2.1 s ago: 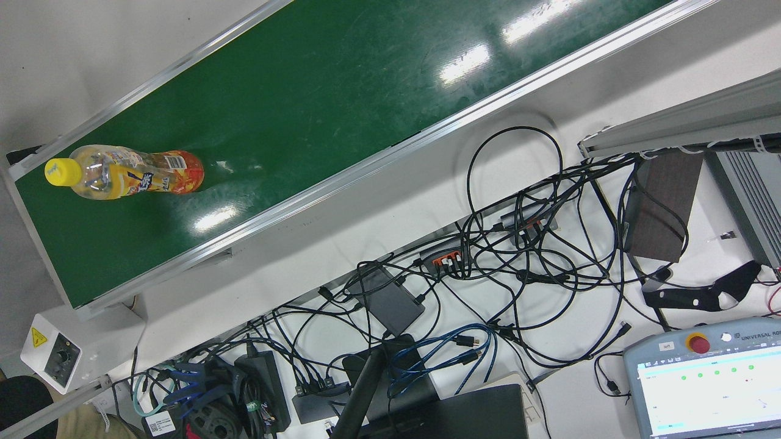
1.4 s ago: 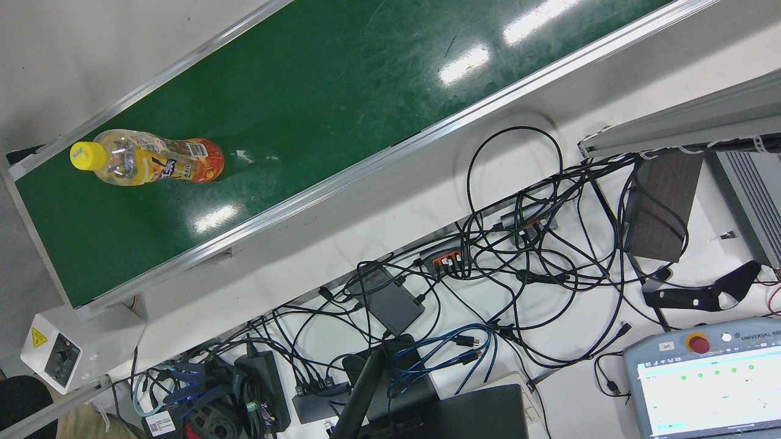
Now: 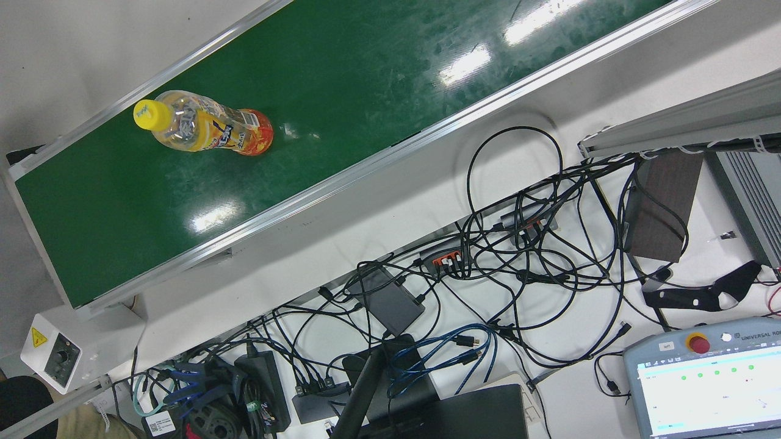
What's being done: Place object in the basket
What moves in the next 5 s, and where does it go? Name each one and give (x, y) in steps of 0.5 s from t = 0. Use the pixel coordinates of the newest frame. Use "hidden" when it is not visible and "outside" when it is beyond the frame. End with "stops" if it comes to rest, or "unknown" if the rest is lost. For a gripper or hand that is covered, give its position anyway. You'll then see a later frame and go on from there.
iced tea bottle with yellow cap: (204, 124) (226, 111) (248, 99) (271, 86) (292, 73) (315, 60) (339, 46) (362, 33) (387, 21) (412, 8) (437, 0)

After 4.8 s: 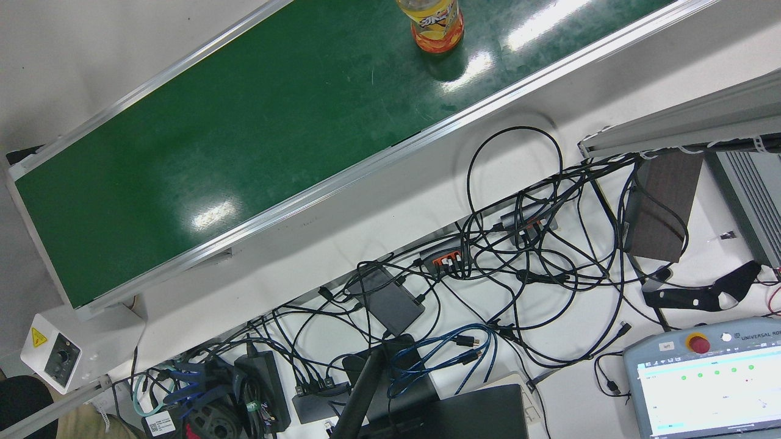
iced tea bottle with yellow cap: (427, 0) (453, 0) (479, 0) (494, 0) hidden hidden hidden hidden hidden hidden hidden

